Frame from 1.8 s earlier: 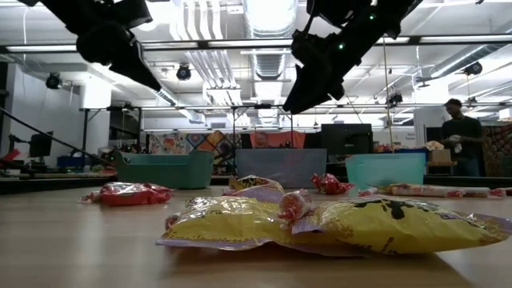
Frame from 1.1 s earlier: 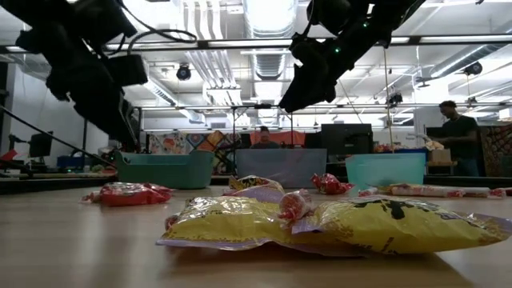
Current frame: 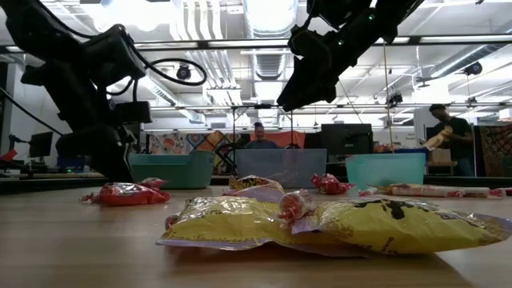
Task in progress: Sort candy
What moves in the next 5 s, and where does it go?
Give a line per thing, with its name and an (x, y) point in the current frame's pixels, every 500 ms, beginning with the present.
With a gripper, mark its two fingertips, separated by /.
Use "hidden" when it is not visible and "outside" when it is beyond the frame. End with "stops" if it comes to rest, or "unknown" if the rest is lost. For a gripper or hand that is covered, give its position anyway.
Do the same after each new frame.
red candy packet: (142, 186) (171, 118) (177, 122) hidden hidden hidden hidden hidden hidden hidden hidden
wrapped candy roll: (372, 193) (372, 193) (372, 193) (372, 193) (372, 193) (372, 193) (372, 193) (372, 193) (368, 185) (346, 147) (297, 87)
robot's left gripper: (132, 190)/(132, 191) (165, 119)/(165, 119) (169, 139)/(170, 139) (164, 137)/(170, 136) (183, 87)/(186, 82) (187, 78)/(190, 74) (189, 88)/(192, 84) (189, 88)/(192, 85) (189, 88)/(192, 86) (189, 86)/(193, 84) (191, 78)/(194, 72)
robot's right gripper: (279, 103)/(285, 109) (277, 101)/(283, 107) (277, 100)/(283, 107) (281, 102)/(288, 110) (320, 106)/(332, 119) (366, 169)/(379, 169) (370, 182)/(387, 181) (365, 186)/(385, 185) (362, 210)/(379, 208) (356, 183)/(358, 183) (282, 74)/(283, 75)

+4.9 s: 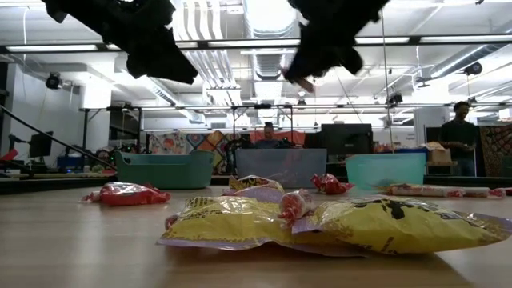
wrapped candy roll: (298, 80) (296, 117) (295, 139) hidden hidden hidden hidden hidden hidden hidden hidden
robot's left gripper: (192, 80)/(195, 75) (184, 64)/(187, 55) (173, 71)/(176, 61) (76, 138)/(78, 128) outside (3, 172)/outside outside outside outside outside outside
robot's right gripper: (287, 80)/(289, 81) (291, 121)/(295, 121) (280, 117)/(290, 119) (267, 98)/(276, 101) stops

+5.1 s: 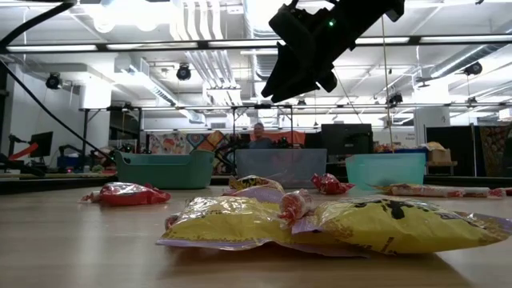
red candy packet: hidden hidden hidden hidden (142, 83) (161, 113) (164, 153) hidden hidden hidden hidden
robot's left gripper: outside outside outside (71, 80)/(71, 80) (126, 69)/(126, 69) (166, 95)/(166, 95) (156, 158)/(156, 158) (149, 156)/(152, 157) (166, 105)/(170, 103) (188, 58)/(188, 52) (188, 56)/(189, 52)
robot's right gripper: (265, 95)/(273, 100) (265, 96)/(273, 100) (265, 96)/(273, 100) (265, 95)/(272, 100) (265, 94)/(273, 99) (265, 93)/(273, 98) (266, 96)/(274, 100) (268, 98)/(276, 103) (267, 92)/(276, 101) (366, 136)/(376, 144) (414, 171)/(420, 169)

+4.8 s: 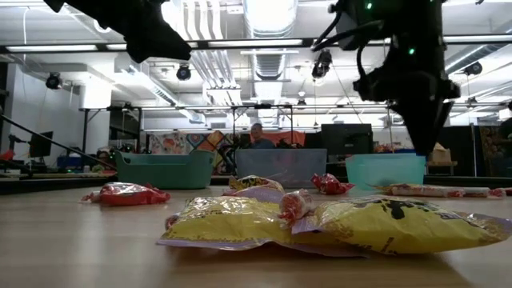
wrapped candy roll: (425, 191) (424, 192) (422, 192) (419, 184) (361, 143) (292, 107) (292, 114) hidden hidden hidden hidden
robot's left gripper: (188, 56)/(189, 51) (188, 56)/(189, 52) (188, 58)/(189, 53) (189, 63)/(190, 58) (192, 71)/(193, 67) (198, 62)/(200, 58) (198, 62)/(200, 58) (197, 65)/(198, 61) (182, 81)/(182, 75) (112, 119)/(110, 110) (83, 161)/(77, 158)
robot's right gripper: (422, 155)/(428, 153) (423, 188)/(429, 185) (426, 202)/(430, 199) (425, 193)/(425, 193) (379, 153)/(379, 153) (280, 97)/(280, 97) (296, 130)/(297, 130) (289, 118)/(298, 120) (278, 75)/(283, 91) (287, 47)/(289, 69) (287, 50)/(287, 67)

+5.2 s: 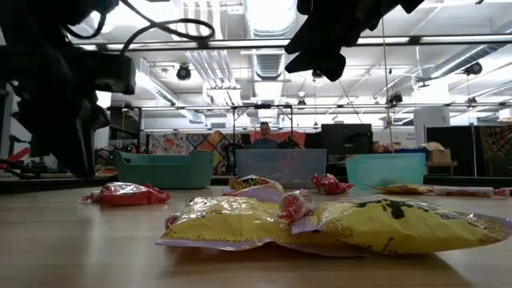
red candy packet: (133, 194) (133, 194) (133, 195) (133, 195) (145, 159) (161, 128) (165, 138) hidden hidden hidden hidden
robot's left gripper: (86, 177)/(79, 176) (100, 182)/(93, 184) (124, 183)/(119, 187) (123, 198)/(122, 199) (129, 168)/(129, 168) (159, 110)/(159, 110) (165, 144)/(165, 144) (164, 146)/(168, 147) (168, 108)/(171, 105) (133, 133)/(132, 130) (122, 182)/(117, 186)
robot's right gripper: (287, 54)/(287, 70) (286, 77)/(286, 90) (285, 78)/(286, 92) (284, 80)/(285, 93) (283, 79)/(284, 92) (273, 69)/(275, 82) (271, 74)/(274, 85) (270, 75)/(274, 85) (274, 80)/(281, 93) (310, 108)/(317, 120) (338, 113)/(344, 125)

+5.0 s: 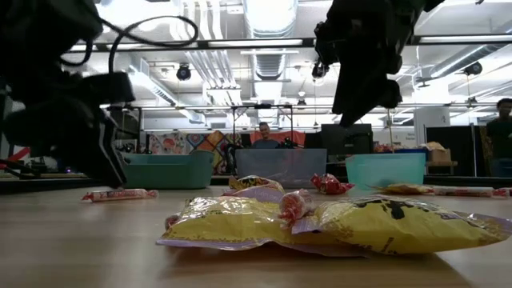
wrapped candy roll: (119, 195) (119, 195) (138, 175) (172, 100) (206, 26) (224, 39) (256, 88) (289, 140) hidden hidden hidden
robot's left gripper: (122, 182)/(117, 186) (115, 202)/(113, 206) (137, 175)/(136, 176) (197, 38)/(197, 37) (212, 22)/(212, 21) (221, 34)/(221, 29) (212, 58)/(216, 54) (199, 96)/(205, 95) (189, 121)/(189, 116) (176, 133)/(175, 126) (140, 126)/(131, 118)
robot's right gripper: (338, 113)/(344, 125) (319, 113)/(327, 120) (270, 36)/(274, 49) (225, 2)/(231, 18) (215, 3)/(222, 19) (218, 8)/(219, 10) (256, 82)/(257, 83) (277, 133)/(284, 135) (263, 104)/(274, 111) (296, 120)/(308, 129) (329, 173)/(342, 172)

